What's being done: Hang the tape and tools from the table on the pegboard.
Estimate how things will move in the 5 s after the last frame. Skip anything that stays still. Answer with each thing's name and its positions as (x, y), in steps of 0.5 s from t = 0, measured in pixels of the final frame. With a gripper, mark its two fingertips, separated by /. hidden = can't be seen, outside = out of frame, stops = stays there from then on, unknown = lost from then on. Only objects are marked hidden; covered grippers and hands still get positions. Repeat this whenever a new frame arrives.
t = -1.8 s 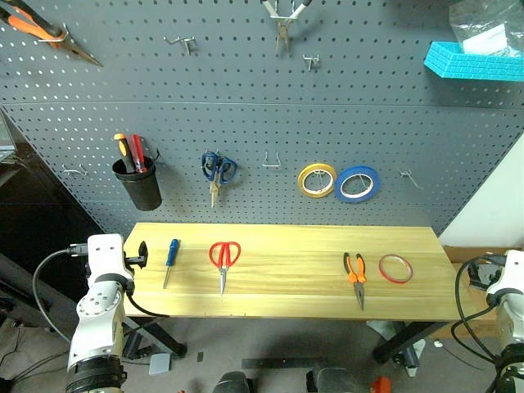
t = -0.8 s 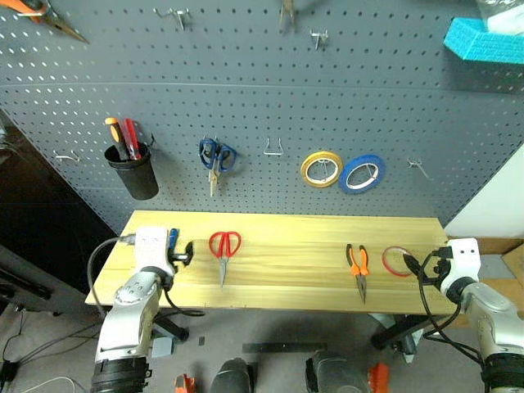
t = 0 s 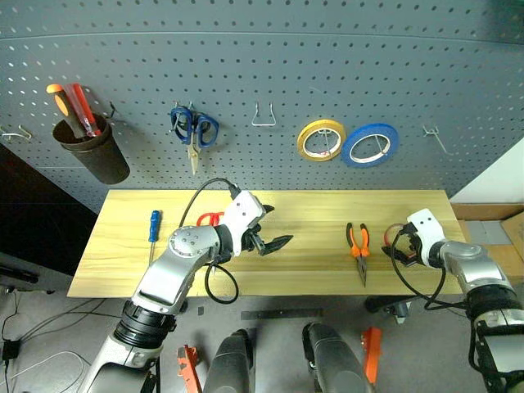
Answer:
red tape roll: (401, 239) (402, 240) (418, 238) (449, 200) (451, 147) (425, 146) (419, 146) (416, 145) (414, 144) (413, 143) (429, 149)
orange and black pliers: (359, 251) (359, 251) (358, 249) (355, 246) (354, 245) (354, 245) hidden (351, 244) (351, 242) (340, 231) (317, 170)
blue screwdriver: (153, 234) (154, 233) (152, 234) (146, 236) (143, 236) (141, 237) hidden (140, 237) (140, 237) (139, 237) (147, 234)
left gripper: (294, 236)/(275, 208) (304, 246)/(287, 215) (319, 247)/(304, 212) (331, 231)/(316, 192) (332, 208)/(315, 170) (312, 194)/(293, 159) (279, 212)/(264, 179) (278, 218)/(264, 184) (279, 217)/(264, 185) (252, 214)/(231, 186) (215, 206)/(187, 183)
right gripper: (382, 248)/(406, 233) (388, 248)/(401, 239) (407, 248)/(414, 243) (434, 214)/(440, 210) (429, 161)/(435, 158) (393, 182)/(416, 174) (338, 232)/(370, 225) (333, 242)/(360, 237) (341, 242)/(357, 240) (334, 235)/(345, 234) (311, 178)/(322, 176)

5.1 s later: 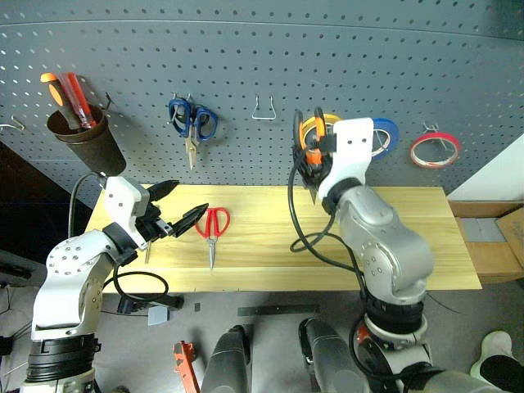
red tape roll: (435, 151) (429, 155) (433, 158) (440, 161) (440, 165) (437, 165) (436, 165) (434, 164) (432, 163) stops
orange and black pliers: (311, 151) (282, 74) (275, 65) (276, 80) (281, 108) (280, 111) (279, 111) (277, 111) (275, 111) stops
red-handled scissors: (212, 232) (213, 234) (216, 233) (219, 233) (221, 234) (221, 235) (221, 235) (216, 231) (210, 227) (201, 209) (196, 161)
blue screwdriver: (150, 233) (151, 233) (155, 232) (159, 230) (162, 231) hidden (163, 229) (161, 230) (159, 231) (159, 232) hidden
left gripper: (209, 204)/(179, 181) (202, 195)/(170, 172) (207, 187)/(175, 164) (216, 180)/(185, 157) (217, 182)/(187, 159) (216, 209)/(186, 195) (222, 242)/(192, 235) (217, 244)/(196, 241) (209, 240)/(199, 238) (195, 226)/(191, 225) (187, 183)/(181, 181)
right gripper: (305, 160)/(317, 159) (275, 89)/(288, 87) (268, 80)/(281, 78) (269, 95)/(281, 93) (267, 121)/(288, 117) (259, 179)/(288, 168) (248, 223)/(275, 204) (248, 231)/(274, 207) (252, 232)/(277, 204) (264, 231)/(285, 196) (267, 213)/(288, 175)

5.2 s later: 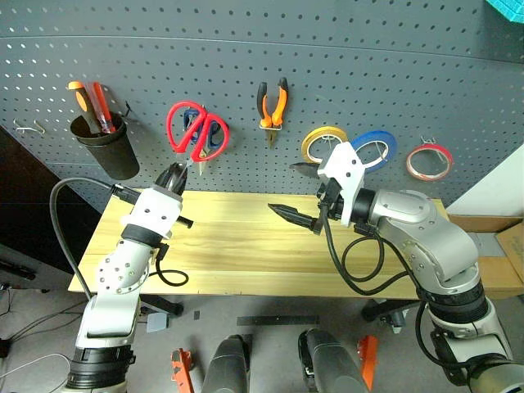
red tape roll: (429, 162) (429, 162) (429, 159) (432, 154) (435, 149) (434, 144) (437, 147) (437, 157) (430, 165) (426, 168) (424, 169)
orange and black pliers: (272, 110) (272, 110) (271, 106) (269, 100) (266, 93) (261, 88) (266, 90) (274, 100) (276, 110) (274, 116) (273, 122)
red-handled scissors: (194, 141) (201, 143) (200, 140) (196, 134) (190, 128) (183, 124) (186, 124) (199, 130) (203, 137) (204, 143) (206, 148)
blue screwdriver: hidden hidden hidden hidden (150, 227) (147, 227) (145, 217) (122, 114) (86, 52) (77, 76) (87, 123)
left gripper: (183, 165)/(178, 162) (192, 165)/(186, 162) (184, 183)/(170, 180) (167, 212)/(140, 210) (159, 225)/(129, 224) (154, 218)/(140, 218) (150, 209)/(142, 209) (128, 105)/(115, 105) (91, 41)/(75, 42) (99, 37)/(68, 33) (138, 37)/(83, 27)
right gripper: (268, 205)/(289, 166) (267, 197)/(290, 158) (256, 197)/(282, 162) (240, 213)/(266, 182) (228, 219)/(253, 192) (224, 216)/(248, 187) (222, 203)/(247, 167) (222, 175)/(247, 132) (219, 161)/(244, 114) (224, 158)/(248, 111) (234, 156)/(257, 111)

